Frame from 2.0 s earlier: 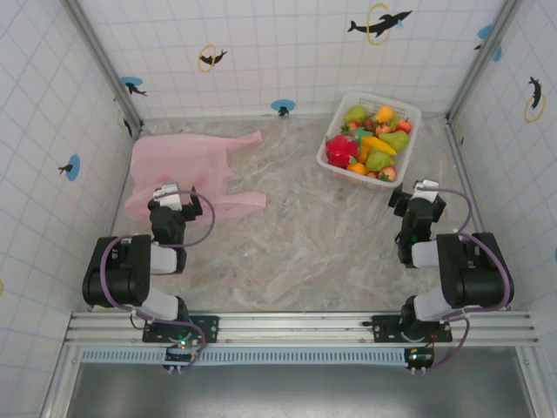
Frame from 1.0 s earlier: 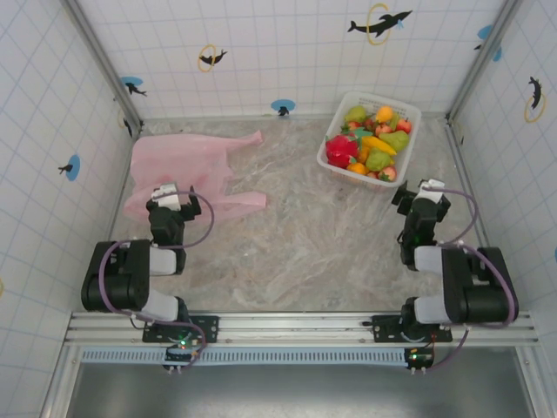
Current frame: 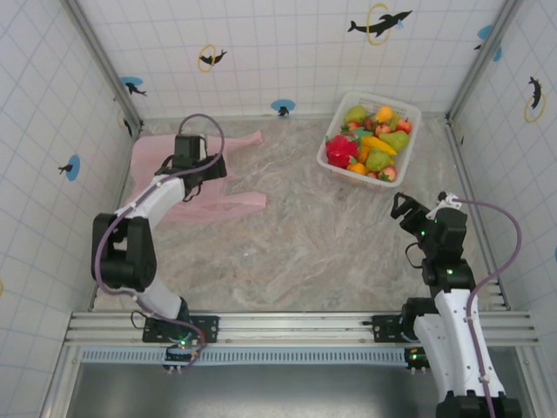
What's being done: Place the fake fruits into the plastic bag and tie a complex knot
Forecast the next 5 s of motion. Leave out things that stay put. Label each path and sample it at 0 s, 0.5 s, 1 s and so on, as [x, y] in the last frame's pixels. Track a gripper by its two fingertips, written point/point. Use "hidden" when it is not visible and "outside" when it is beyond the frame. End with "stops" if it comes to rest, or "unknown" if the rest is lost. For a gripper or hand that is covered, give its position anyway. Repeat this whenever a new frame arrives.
pink plastic bag: [184, 176] [184, 176] [184, 176] [186, 176] [203, 180] [219, 184] [226, 186] [233, 189] [240, 195] [249, 205] [263, 214]
robot's left gripper: [198, 168]/[223, 163] [208, 170]/[228, 167] [211, 171]/[227, 169] [218, 172]/[221, 172] [218, 153]/[218, 153] [223, 154]/[223, 154] [230, 155]/[230, 154] [222, 151]/[222, 151] [214, 149]/[218, 148] [239, 177]/[258, 177] [262, 200]/[284, 203]
robot's right gripper: [397, 194]/[421, 210] [394, 197]/[417, 213] [395, 197]/[418, 213] [394, 198]/[417, 214] [366, 194]/[388, 205] [306, 182]/[326, 187] [272, 176]/[288, 184] [277, 182]/[277, 182] [290, 189]/[290, 189] [282, 191]/[282, 191] [284, 193]/[284, 193]

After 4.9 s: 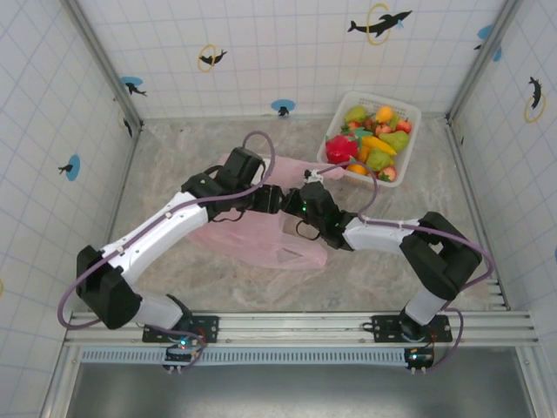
pink plastic bag: [261, 214] [269, 212] [272, 214] [273, 212] [270, 211] [261, 204] [256, 203] [264, 200] [270, 195] [265, 193] [260, 196]
white plastic fruit basket: [370, 140] [370, 140] [370, 140] [370, 140] [370, 140] [370, 140] [370, 140] [370, 140] [370, 140] [378, 148] [393, 171]
red dragon fruit: [344, 149] [344, 149] [344, 149] [344, 149] [344, 149] [344, 149] [344, 149] [344, 149] [344, 149] [350, 157] [365, 179]
green pear: [379, 160] [379, 160] [379, 160] [379, 160] [379, 160] [379, 160] [379, 160] [379, 160] [379, 160] [386, 169] [401, 193]
orange-yellow mango: [363, 153] [363, 153] [363, 153] [363, 153] [363, 153] [363, 153] [363, 153] [363, 153] [363, 153] [370, 162] [384, 185]
robot's left gripper: [262, 197]/[283, 200] [260, 215]/[277, 217] [270, 208]/[288, 210] [270, 203]/[282, 205] [272, 199]/[272, 199] [250, 179]/[250, 179] [245, 180]/[245, 180] [251, 175]/[251, 175] [253, 169]/[253, 169] [248, 167]/[248, 167] [244, 168]/[244, 168]
robot's right gripper: [281, 191]/[282, 191] [286, 187]/[286, 187] [286, 187]/[286, 187] [281, 189]/[282, 190] [279, 194]/[279, 194] [305, 196]/[305, 196] [312, 198]/[331, 199] [386, 185]/[408, 197] [398, 170]/[409, 181] [403, 177]/[406, 179] [422, 213]/[429, 216]

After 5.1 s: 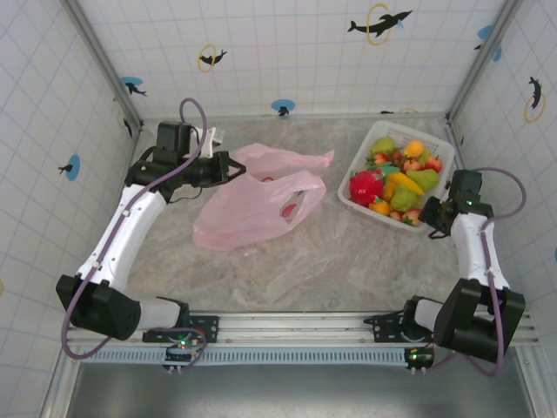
pink plastic bag: [259, 197] [261, 199] [262, 199] [263, 199] [264, 199] [267, 203] [269, 205] [265, 206] [259, 207] [253, 207] [252, 203]
red dragon fruit: [368, 185] [367, 185] [366, 185] [366, 186] [366, 188] [385, 177] [363, 148] [340, 161] [319, 184] [298, 207] [313, 210]
robot's left gripper: [245, 170]/[245, 170] [248, 172]/[248, 172] [248, 172]/[248, 172] [249, 172]/[249, 172] [249, 172]/[249, 172] [253, 175]/[253, 175] [258, 176]/[258, 176] [260, 177]/[260, 177] stops
robot's right gripper: [423, 213]/[436, 220] [382, 183]/[414, 194] [364, 170]/[389, 188] [358, 171]/[380, 192] [355, 175]/[374, 194] [376, 171]/[397, 188] [358, 150]/[383, 155] [290, 157]/[316, 146] [291, 195]/[310, 179] [291, 227]/[306, 202] [304, 232]/[320, 204]

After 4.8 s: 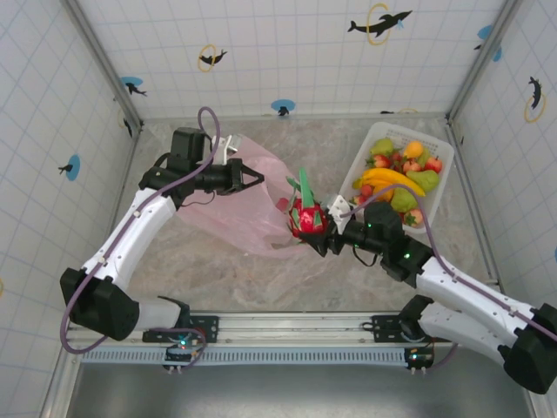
pink plastic bag: [249, 202] [256, 204] [259, 211] [264, 213] [273, 204] [277, 205] [305, 201] [314, 205] [300, 216] [293, 213] [289, 212]
red dragon fruit: [305, 214] [326, 205] [329, 200] [324, 202] [304, 220] [310, 219] [317, 203] [318, 206] [313, 224] [303, 228] [297, 228]
robot's left gripper: [263, 179]/[263, 179] [265, 186]/[265, 186] [267, 192]/[267, 192] [271, 187]/[271, 187] [277, 176]/[277, 176] [284, 175]/[284, 175] [294, 191]/[294, 191] [309, 188]/[309, 188] [300, 186]/[300, 186] [287, 183]/[287, 183] [277, 193]/[277, 193]
robot's right gripper: [299, 233]/[315, 206] [316, 224]/[334, 196] [323, 220]/[340, 193] [314, 218]/[331, 189] [294, 235]/[311, 207] [299, 238]/[318, 213] [299, 207]/[321, 189] [293, 212]/[315, 199] [287, 224]/[309, 213] [283, 217]/[307, 205] [290, 210]/[315, 201]

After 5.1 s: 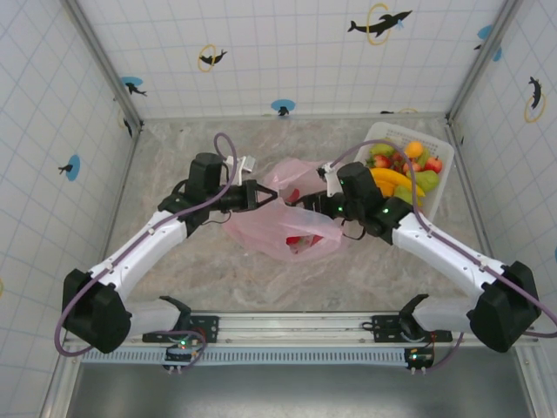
green pear: [404, 199] [404, 199] [404, 199] [404, 199] [404, 199] [404, 199] [403, 199] [408, 186] [393, 155] [314, 170] [314, 187]
robot's right gripper: [293, 205]/[319, 197] [288, 209]/[312, 203] [270, 208]/[291, 202] [294, 164]/[320, 159] [388, 174]/[422, 182] [390, 200]/[418, 206] [388, 201]/[414, 207] [394, 193]/[413, 198] [385, 167]/[406, 170] [298, 180]/[317, 174] [304, 205]/[322, 199]

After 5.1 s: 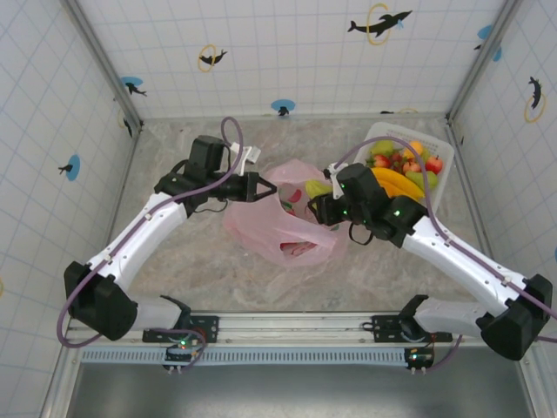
pink plastic bag: [292, 215] [288, 213] [279, 212] [276, 208] stops
red dragon fruit: [291, 228] [285, 226] [275, 221] stops
green pear: [319, 190] [305, 207] [290, 208] [303, 236] [299, 231] stops
orange-yellow mango: [382, 192] [382, 192] [382, 192] [382, 192] [382, 192] hidden [382, 192] [382, 192] [382, 192] [382, 192] [390, 179]
robot's left gripper: [275, 190]/[275, 190] [272, 189]/[272, 189] [271, 189]/[271, 189] [264, 182]/[264, 182] stops
robot's right gripper: [310, 205]/[328, 199] [302, 220]/[319, 212] [279, 216]/[298, 207] [278, 214]/[303, 204] [288, 202]/[303, 197] [288, 173]/[303, 168] [361, 156]/[387, 157] [375, 196]/[404, 200] [369, 196]/[394, 200] [374, 194]/[390, 197] [380, 179]/[397, 183]

